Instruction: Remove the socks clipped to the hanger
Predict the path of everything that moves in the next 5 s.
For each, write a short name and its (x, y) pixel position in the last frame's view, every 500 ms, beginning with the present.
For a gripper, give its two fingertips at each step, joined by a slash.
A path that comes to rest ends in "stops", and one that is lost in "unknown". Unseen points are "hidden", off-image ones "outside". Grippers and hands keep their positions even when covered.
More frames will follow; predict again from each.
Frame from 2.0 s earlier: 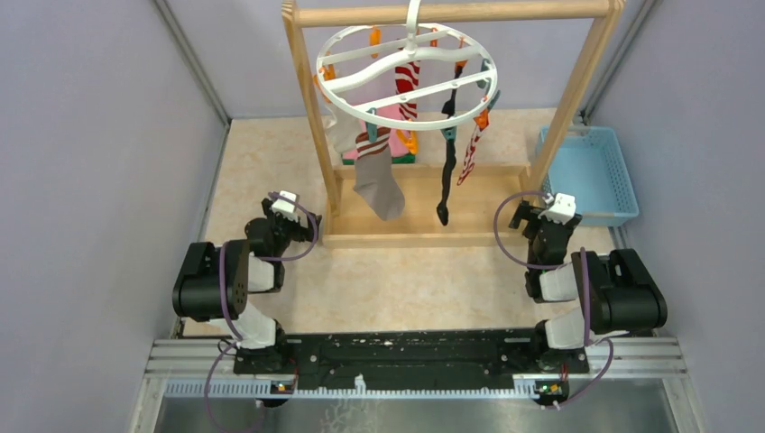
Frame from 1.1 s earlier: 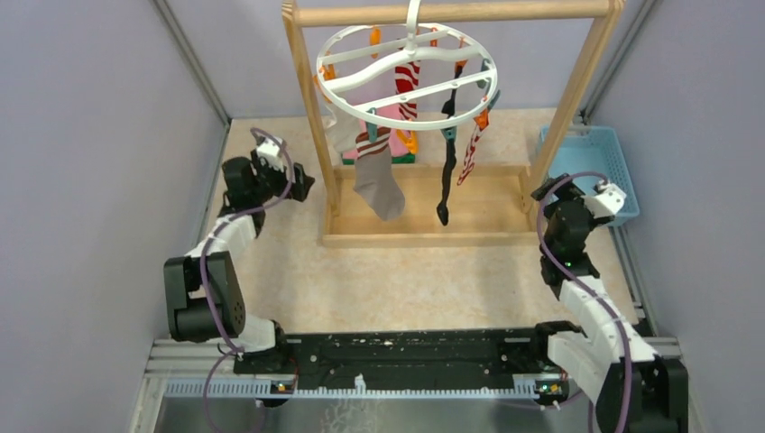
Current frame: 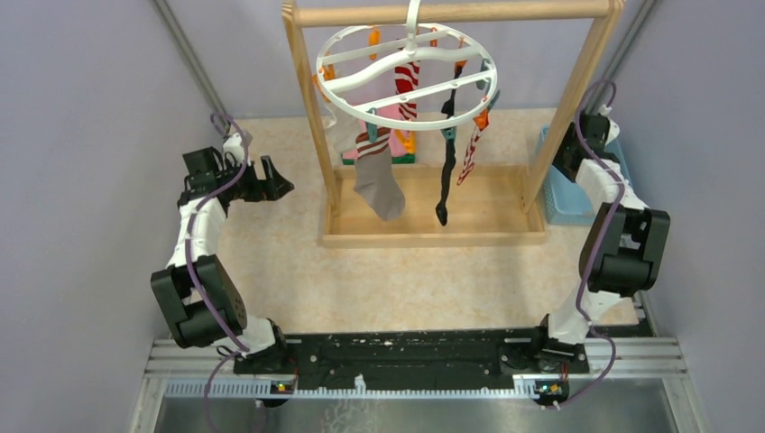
blue plastic basket: (589, 175) (590, 175) (590, 177) (595, 193) (606, 231) (559, 252) (514, 250) (448, 267) (411, 301) (402, 291) (401, 292)
black sock: (447, 179) (447, 179) (446, 180) (444, 182) (441, 184) (443, 183) (436, 186) (430, 190) (451, 179) (434, 186) (444, 185)
robot's right gripper: (545, 155)/(562, 169) (538, 153)/(556, 166) (547, 187)/(551, 189) (567, 177)/(568, 178) (579, 220)/(580, 221) (536, 259)/(537, 260) (497, 265)/(498, 265) (425, 287)/(426, 286) (417, 337)/(418, 336) (405, 331)/(417, 301) (443, 274)/(473, 270)

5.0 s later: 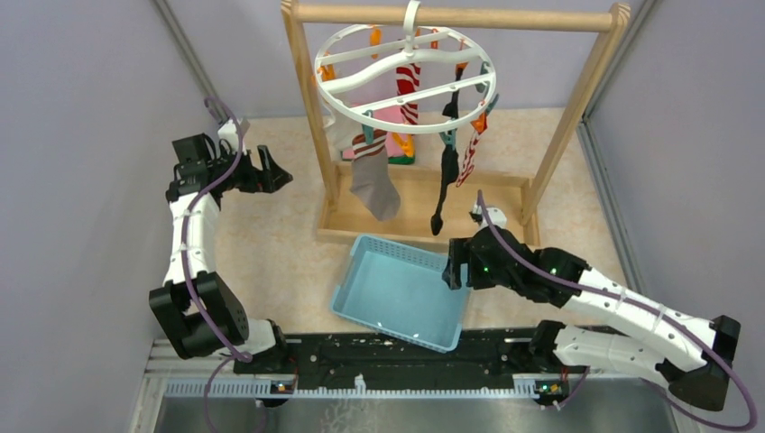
blue plastic basket: (400, 292) (399, 288) (394, 277) stops
grey sock with striped cuff: (374, 176) (376, 177) (374, 176) (375, 177) (374, 177) (365, 177) (366, 172) (364, 173) (357, 174) stops
black sock: (445, 185) (441, 182) (445, 183) (443, 179) (433, 182) (413, 175) (421, 170) (428, 169) stops
white sock: (338, 123) (339, 124) (339, 123) (339, 123) (339, 123) (338, 121) (337, 114) (337, 111) stops
robot's left gripper: (267, 175)/(291, 177) (267, 175)/(292, 177) (271, 177)/(294, 179) (288, 161)/(307, 174) (315, 139)/(331, 162) (349, 136)/(363, 162) (347, 125)/(365, 147) (352, 112)/(368, 130) (350, 107)/(366, 121) stops
robot's right gripper: (445, 274)/(475, 270) (463, 272)/(474, 273) (456, 239)/(458, 240) (450, 220)/(481, 225) (383, 209)/(414, 190) (363, 187)/(390, 162) (352, 195)/(382, 172) (348, 188)/(378, 172) (352, 182)/(371, 172) stops

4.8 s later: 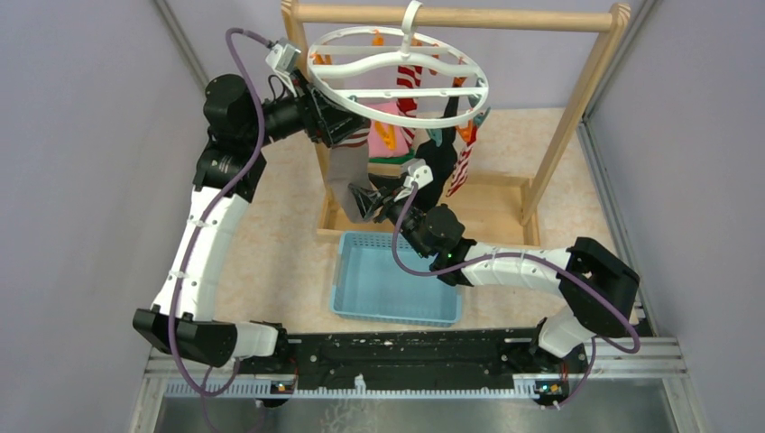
grey sock with striped cuff: (351, 173) (351, 176) (350, 179) (352, 188) (355, 197) (385, 243) (410, 280) stops
black sock: (432, 169) (436, 176) (436, 176) (435, 176) (434, 176) (430, 183) (445, 184) (452, 180) (435, 176) (401, 186) (377, 180)
white sock: (336, 105) (336, 105) (336, 105) (338, 105) (339, 105) (341, 106) (341, 120) (341, 117) (342, 116) (340, 109) (344, 105)
robot's left gripper: (354, 104)/(369, 117) (356, 113)/(360, 117) (356, 113)/(360, 117) (356, 117)/(360, 119) (355, 117)/(359, 120) (351, 116)/(356, 119) (325, 149)/(351, 163) (331, 180)/(353, 199) (340, 186)/(357, 209) (344, 187)/(359, 210) (345, 194)/(359, 221)
robot's right gripper: (350, 183)/(367, 174) (350, 184)/(366, 175) (358, 184)/(363, 182) (359, 179)/(383, 159) (349, 188)/(350, 188) (378, 230)/(378, 230) (394, 275)/(413, 255) (426, 199)/(460, 183) (427, 176)/(430, 174) (378, 200)/(379, 198) (342, 192)/(348, 187)

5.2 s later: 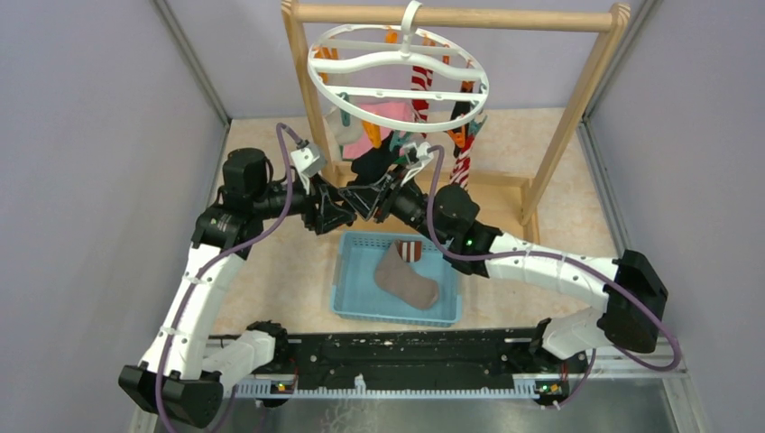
black sock: (369, 177) (372, 184) (367, 188) (369, 186) (371, 185) (363, 192) (363, 199) (366, 199) (367, 200) (354, 198) (344, 192)
black sock: (461, 114) (460, 114) (463, 114) (453, 105) (450, 99) (457, 105) (463, 117) (464, 119) (466, 122) (469, 128) (470, 134)
red and white striped sock: (422, 93) (422, 93) (422, 93) (414, 84) (413, 82) (423, 88) (428, 92) (431, 92) (434, 92) (440, 92) (448, 93)
red and white striped sock: (461, 163) (458, 163) (458, 164) (453, 170) (452, 156) (449, 173) (449, 169) (451, 169) (453, 170) (450, 173) (443, 174)
white sock: (345, 104) (347, 99) (348, 103) (340, 97) (335, 91) (341, 93) (352, 86) (352, 84) (352, 82) (357, 80) (365, 78)
robot's left gripper: (347, 197)/(357, 215) (348, 195)/(348, 195) (348, 194)/(348, 194) (348, 193)/(348, 193) (346, 192)/(346, 192) (343, 199)/(343, 199) (342, 204)/(342, 204) (343, 208)/(343, 208) (346, 203)/(353, 212) (352, 143)/(366, 163) (355, 128)/(371, 145)
robot's right gripper: (339, 189)/(347, 183) (368, 204)/(388, 193) (398, 159)/(421, 147) (396, 157)/(406, 137) (402, 157)/(397, 137) (404, 158)/(405, 147) (392, 156)/(387, 141) (384, 161)/(394, 146) (382, 190)/(387, 183) (370, 185)/(370, 185) (345, 188)/(346, 187)

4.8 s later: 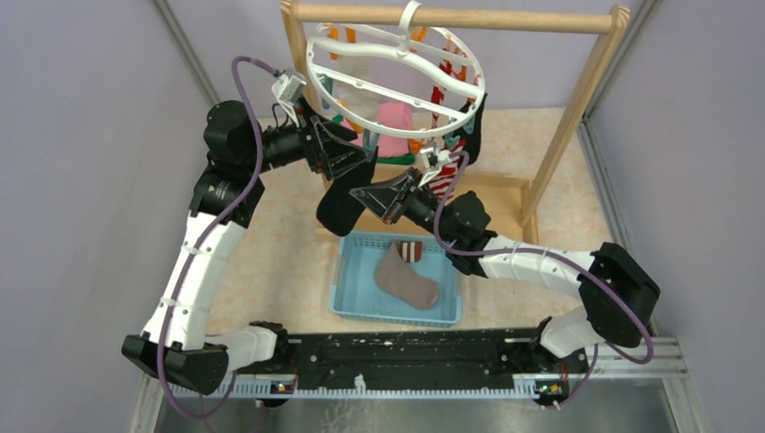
black sock: (347, 195) (339, 187) (341, 184) (385, 244) (426, 236) (423, 239) (414, 279) stops
black sock: (471, 130) (470, 139) (467, 143) (469, 146) (462, 156) (468, 162) (464, 158) (462, 160) (457, 165) (449, 172) (445, 175)
red and white striped sock: (443, 92) (455, 93) (460, 97) (464, 99) (470, 110) (472, 118) (471, 118) (469, 120) (466, 124) (464, 129) (464, 134)
red and white striped sock: (446, 173) (440, 176) (429, 179) (426, 182) (414, 182) (404, 183) (413, 185) (406, 185) (383, 191) (359, 200) (357, 208)
white sock: (360, 79) (374, 75) (372, 73) (380, 75) (386, 74) (395, 73) (393, 73) (389, 74) (393, 68) (404, 63) (410, 64)
robot's left gripper: (357, 134)/(372, 151) (363, 127)/(377, 140) (366, 123)/(371, 127) (364, 121)/(368, 125) (345, 110)/(351, 113) (339, 108)/(346, 111) (339, 107)/(346, 110) (326, 107)/(352, 115) (331, 155)/(356, 172) (352, 156)/(369, 177) (366, 137)/(378, 152)
robot's right gripper: (351, 188)/(351, 188) (341, 185)/(342, 185) (341, 186)/(341, 185) (376, 230)/(376, 229) (400, 244)/(423, 225) (399, 250)/(419, 228) (417, 277)/(446, 258) (406, 199)/(429, 180) (377, 198)/(377, 198) (349, 200)/(350, 199) (343, 202)/(343, 202)

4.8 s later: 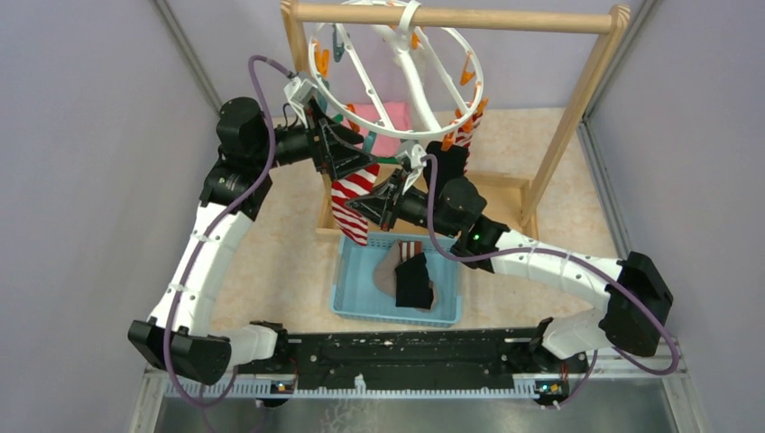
black sock: (446, 175) (443, 177) (440, 179) (431, 180) (414, 178) (411, 184) (387, 189) (363, 193) (358, 200) (361, 202) (357, 195)
red and white striped sock: (464, 133) (464, 138) (464, 143) (461, 148) (454, 153) (461, 156) (451, 165) (441, 173) (442, 175) stops
red and white striped sock: (354, 203) (364, 218) (375, 233) (386, 254) (397, 287) stops
white sock: (409, 63) (411, 64) (414, 65) (421, 67) (435, 73) (439, 79) (449, 93) (460, 108) (466, 108) (469, 102) (468, 97)
robot's left gripper: (363, 138)/(376, 156) (370, 131)/(377, 145) (371, 131)/(371, 131) (362, 123)/(362, 123) (341, 112)/(341, 112) (315, 109)/(341, 117) (328, 169)/(346, 182) (343, 170)/(356, 184) (342, 194)/(354, 211) (346, 217)/(346, 217) (343, 212)/(343, 212)
robot's right gripper: (345, 201)/(345, 200) (341, 204)/(342, 203) (341, 205)/(341, 204) (388, 263)/(392, 259) (407, 241)/(436, 223) (405, 189)/(405, 189) (367, 195)/(367, 195) (341, 199)/(341, 198) (352, 202)/(352, 201) (352, 204)/(354, 200) (363, 173)/(388, 155)

